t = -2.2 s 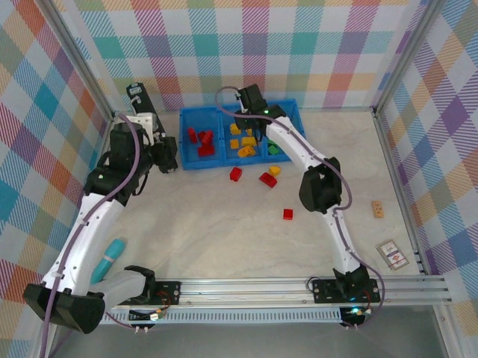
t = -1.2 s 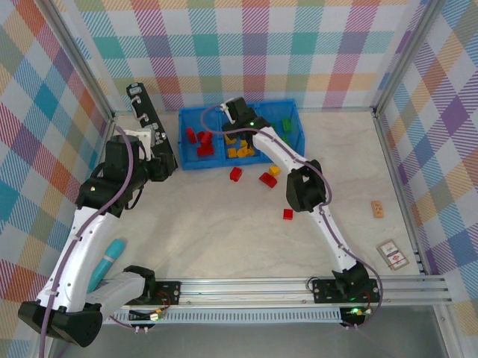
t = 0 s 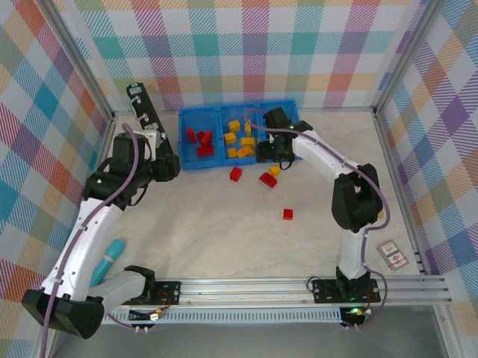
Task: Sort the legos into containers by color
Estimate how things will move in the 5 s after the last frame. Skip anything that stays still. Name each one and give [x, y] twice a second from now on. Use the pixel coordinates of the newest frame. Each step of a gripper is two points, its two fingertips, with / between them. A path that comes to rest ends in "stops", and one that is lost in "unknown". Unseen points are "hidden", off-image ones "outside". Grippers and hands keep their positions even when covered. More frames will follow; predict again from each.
yellow square lego brick: [274, 171] [274, 171] [274, 171] [279, 172] hidden hidden [245, 144] [245, 146] [244, 146] hidden hidden
robot's left gripper: [154, 162]/[174, 161] [152, 162]/[173, 161] [151, 164]/[173, 162] [153, 165]/[174, 161] [154, 161]/[175, 157] [153, 164]/[175, 159] [165, 184]/[192, 179] [200, 186]/[226, 189] [218, 176]/[241, 182] [228, 174]/[246, 180] [235, 175]/[242, 177]
robot's right gripper: [263, 158]/[282, 157] [266, 163]/[284, 163] [266, 168]/[283, 167] [274, 171]/[281, 171] [268, 140]/[276, 139] [246, 126]/[253, 123] [242, 135]/[251, 129] [242, 138]/[253, 130] [262, 143]/[277, 134] [275, 176]/[291, 171] [279, 184]/[296, 179]

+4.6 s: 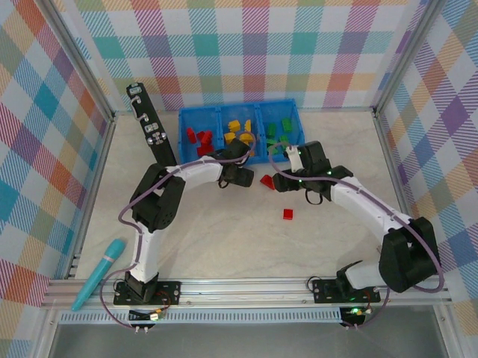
long red lego brick: [269, 182] [269, 182] [269, 182] [269, 182] [269, 182] hidden hidden [246, 125] [218, 131] hidden hidden
robot's left gripper: [230, 174]/[246, 179] [235, 175]/[241, 177] [226, 164]/[234, 166] [207, 133]/[216, 134] [192, 132]/[200, 132] [195, 145]/[202, 144] [188, 135]/[206, 134] [160, 125]/[185, 123] [135, 155]/[163, 155] [131, 180]/[160, 180] [131, 186]/[161, 186]
robot's right gripper: [277, 180]/[293, 176] [279, 184]/[297, 180] [274, 189]/[292, 185] [269, 181]/[286, 173] [268, 184]/[283, 176] [269, 183]/[278, 177] [270, 182]/[275, 178] [253, 142]/[258, 138] [217, 129]/[221, 125] [203, 143]/[206, 138] [202, 149]/[207, 139]

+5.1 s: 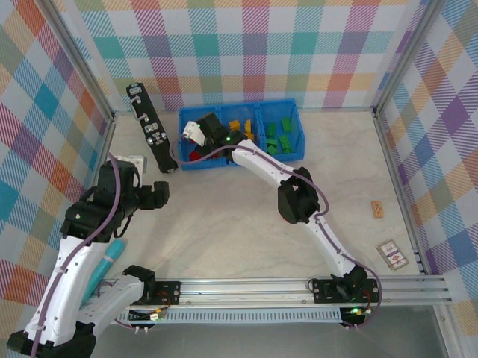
robot's left gripper: [132, 186]/[161, 186] [157, 189]/[184, 191] [213, 188]/[237, 196] [249, 206]/[273, 209] [274, 207]/[296, 210] [277, 207]/[298, 211] [279, 210]/[295, 213] [282, 212]/[290, 213] [272, 211]/[280, 213] [259, 181]/[267, 182] [233, 150]/[240, 151]
robot's right gripper: [200, 148]/[206, 136] [211, 125]/[223, 110] [273, 136]/[296, 125] [300, 158]/[328, 153] [301, 165]/[328, 162] [309, 174]/[337, 170] [315, 181]/[344, 177] [322, 182]/[352, 179] [322, 184]/[354, 179] [317, 186]/[348, 179] [302, 182]/[332, 175]

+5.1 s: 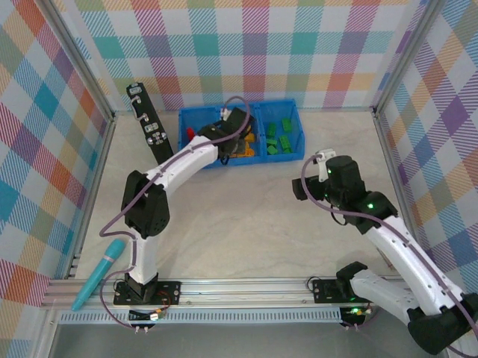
robot's left gripper: [225, 141]/[233, 142] [205, 117]/[212, 117] [194, 117]/[200, 116] [190, 120]/[203, 117] [152, 110]/[180, 106] [132, 179]/[159, 173] [146, 186]/[171, 182] [152, 174]/[177, 172] stops
robot's right gripper: [298, 181]/[327, 173] [283, 170]/[310, 163] [275, 161]/[300, 153] [273, 162]/[297, 153] [277, 149]/[303, 139] [291, 155]/[321, 148] [300, 161]/[331, 156] [302, 162]/[333, 157] [323, 171]/[349, 171] [311, 177]/[334, 175] [312, 174]/[336, 172]

